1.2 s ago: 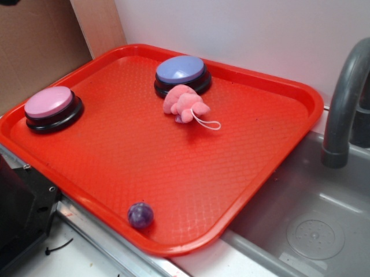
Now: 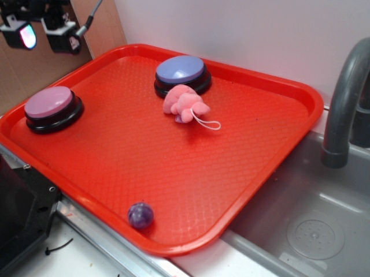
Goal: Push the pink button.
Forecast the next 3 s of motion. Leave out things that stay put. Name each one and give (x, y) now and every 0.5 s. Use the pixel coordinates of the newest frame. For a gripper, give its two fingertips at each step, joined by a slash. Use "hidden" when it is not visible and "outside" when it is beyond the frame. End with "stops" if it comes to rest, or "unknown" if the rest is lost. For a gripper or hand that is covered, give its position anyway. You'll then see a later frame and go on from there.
robot's right gripper: (30, 44)/(68, 48) (24, 73)/(63, 73) (34, 88)/(72, 89) (37, 92)/(75, 93) (32, 84)/(71, 85) (27, 72)/(66, 73) (20, 63)/(60, 62)

